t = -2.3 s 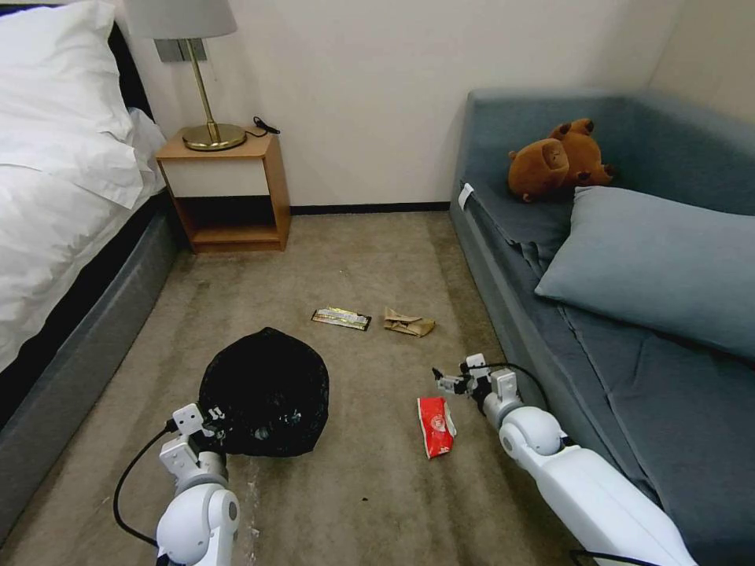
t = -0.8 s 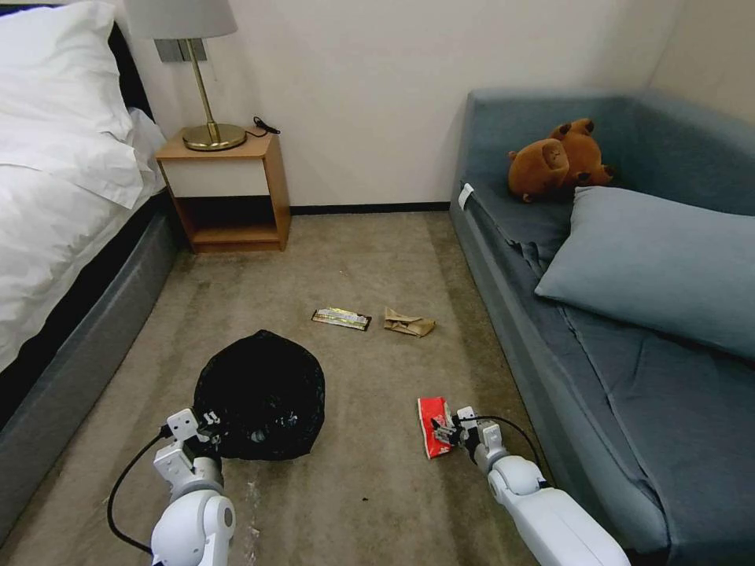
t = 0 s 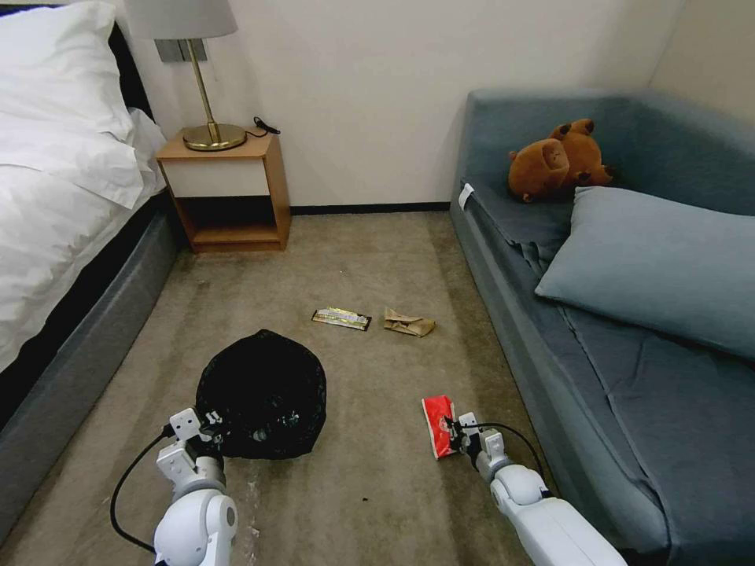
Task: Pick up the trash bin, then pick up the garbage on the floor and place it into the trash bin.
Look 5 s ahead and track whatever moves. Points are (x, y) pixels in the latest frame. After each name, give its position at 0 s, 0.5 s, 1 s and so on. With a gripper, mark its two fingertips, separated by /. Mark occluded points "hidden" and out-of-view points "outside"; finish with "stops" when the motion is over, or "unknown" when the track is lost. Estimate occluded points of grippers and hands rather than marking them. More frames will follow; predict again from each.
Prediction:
trash bin with black liner: (262, 395) (265, 395) (267, 394) (273, 394) (282, 396) (290, 390) (295, 387) stops
red snack wrapper: (441, 427) (422, 400) (403, 373) (373, 357) (325, 356) (303, 361) (302, 368) (296, 375) (286, 385) (298, 384) (310, 381)
robot's left gripper: (207, 406)/(208, 405) (211, 407)/(212, 406) (214, 407)/(215, 406) (219, 404)/(220, 403) (230, 401)/(231, 400) (239, 387)/(240, 386) stops
robot's right gripper: (447, 419)/(447, 419) (449, 416)/(449, 416) (429, 363)/(428, 363) (381, 342)/(381, 342) (335, 334)/(335, 334) (310, 354)/(310, 354) (315, 359)/(314, 360) (327, 354)/(303, 369) (334, 356)/(293, 384) (360, 338)/(329, 373) (340, 313)/(316, 354)

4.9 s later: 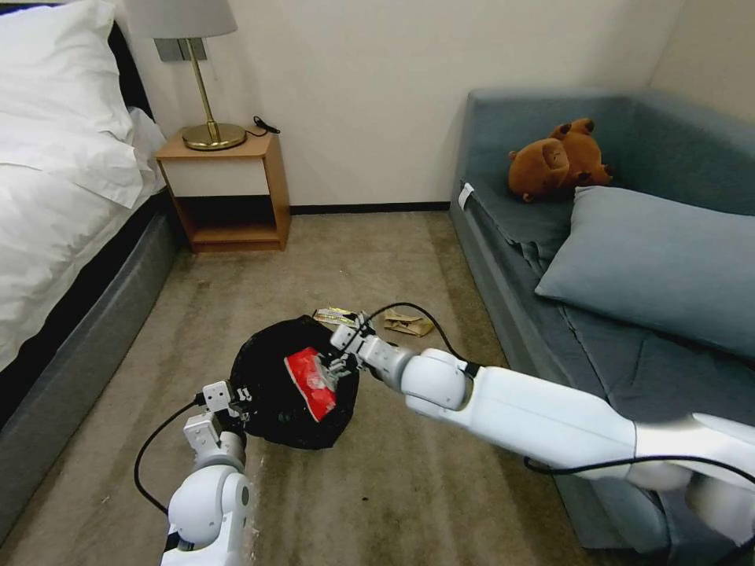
crumpled brown paper bag: (408, 323) (408, 323) (408, 323) (408, 323) (408, 323) (408, 323) (408, 324) (408, 329) (407, 336) (408, 342) (408, 351)
robot's right gripper: (347, 319)/(323, 360) (355, 295)/(320, 328) (412, 275)/(369, 293) (451, 287)/(405, 300) (464, 301)/(418, 311) (467, 305)/(422, 314) (468, 305)/(423, 315) (468, 307)/(423, 317) stops

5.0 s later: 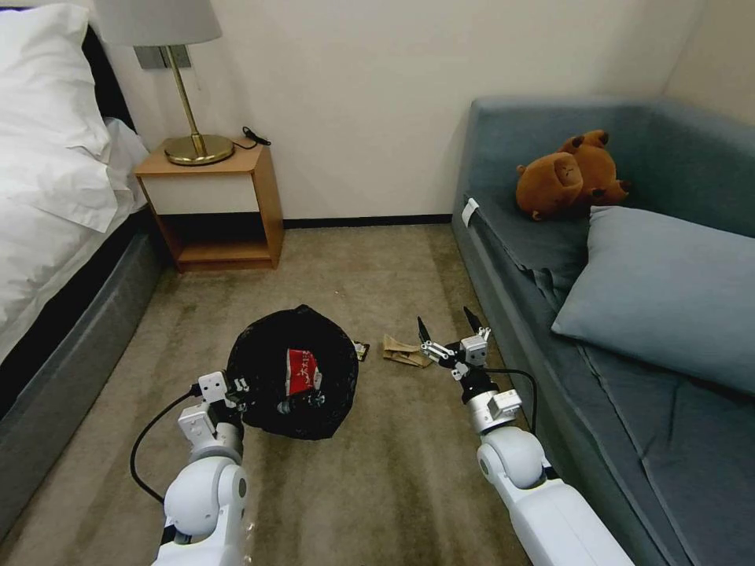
trash bin with black liner: (293, 373) (292, 371) (291, 369) (291, 368) (290, 370) (289, 372) (289, 375) (288, 378) (288, 380) (286, 384) (285, 388)
red snack wrapper: (302, 371) (301, 370) (301, 368) (300, 367) (299, 369) (299, 371) (299, 374) (298, 375) (298, 378) (297, 381) (295, 385)
crumpled brown paper bag: (408, 351) (410, 361) (411, 371) (412, 376) (413, 382) (415, 393) (416, 405) (419, 419) (420, 427) stops
robot's left gripper: (237, 371)/(238, 371) (236, 370)/(237, 370) (235, 368)/(236, 368) (236, 366)/(237, 366) (233, 368)/(234, 368) (232, 370)/(233, 370) (232, 372)/(233, 371) (230, 374)/(231, 374) (233, 377)/(233, 377) (229, 383)/(230, 382) (226, 387)/(227, 387)
robot's right gripper: (464, 310)/(419, 321) (463, 313)/(419, 325) (461, 312)/(417, 325) (463, 312)/(419, 325) (462, 313)/(418, 326) (462, 315)/(418, 327) (461, 315)/(417, 328) (460, 317)/(416, 330) (455, 319)/(411, 336) (446, 358)/(410, 380) (432, 395)/(402, 422)

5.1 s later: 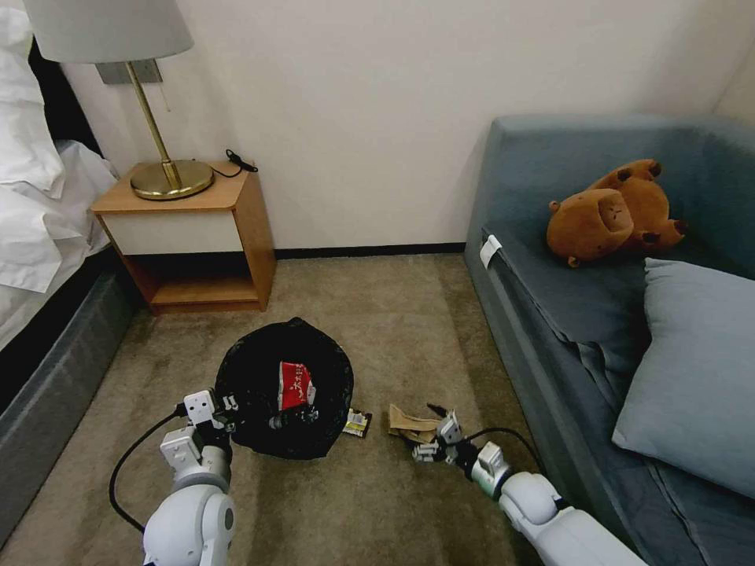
crumpled brown paper bag: (420, 427) (422, 426) (424, 425) (426, 422) (425, 418) (423, 413) stops
robot's right gripper: (430, 405)/(401, 434) (434, 427)/(408, 456) (437, 423)/(411, 450) (442, 416)/(416, 441) (437, 412)/(413, 434) (427, 418)/(418, 426) (424, 420)/(424, 420) (434, 407)/(434, 407) (446, 393)/(433, 402) (459, 392)/(427, 406) (454, 397)/(420, 406)

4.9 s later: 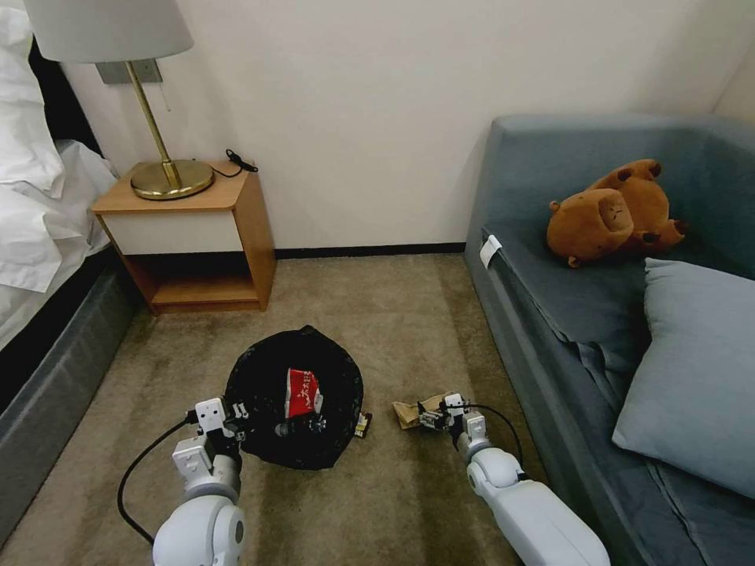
crumpled brown paper bag: (423, 410) (422, 410) (420, 410) (418, 410) (419, 407) (421, 404) (426, 392) (424, 363) (420, 330) (383, 290) (342, 305)
robot's right gripper: (453, 395)/(419, 404) (453, 403)/(420, 411) (444, 405)/(424, 410) (435, 410)/(434, 410) (437, 409)/(437, 410) (439, 402)/(439, 402) (444, 391)/(444, 391) (443, 366)/(443, 366) (440, 331)/(440, 331) (407, 292)/(407, 292) (364, 303)/(364, 304)

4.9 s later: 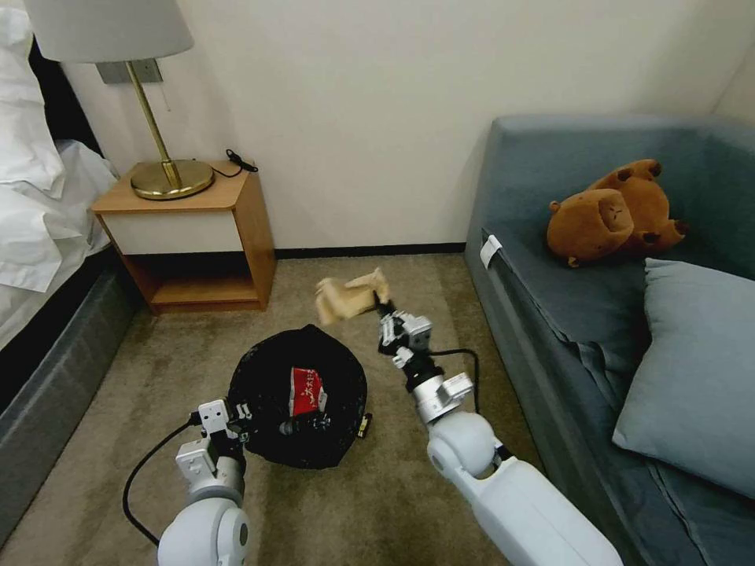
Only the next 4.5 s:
trash bin with black liner: (297, 397) (298, 396) (301, 396) (303, 395) (303, 394) (303, 393) (297, 388) (285, 379) (280, 374) (279, 370)
red snack wrapper: (308, 392) (309, 390) (310, 390) (310, 389) (311, 387) (311, 385) (306, 380) (297, 372) (293, 367) (292, 363)
crumpled brown paper bag: (352, 296) (306, 341) (295, 368) (294, 381) (294, 387) (292, 392) (288, 391) (280, 382) (276, 375) (274, 372)
robot's left gripper: (239, 393)/(240, 393) (241, 391)/(242, 391) (243, 392)/(244, 392) (244, 390)/(245, 390) (247, 389)/(248, 389) (247, 389)/(248, 389) (242, 385)/(243, 385) (227, 378)/(228, 378) (223, 376)/(223, 376) (221, 372)/(222, 371)
robot's right gripper: (373, 298)/(373, 298) (332, 335)/(331, 335) (322, 359)/(322, 359) (320, 371)/(320, 372) (332, 363)/(309, 379) (346, 357)/(303, 385) (356, 342)/(313, 367) (412, 303)/(370, 317) (438, 309)/(397, 320) (421, 338)/(384, 356)

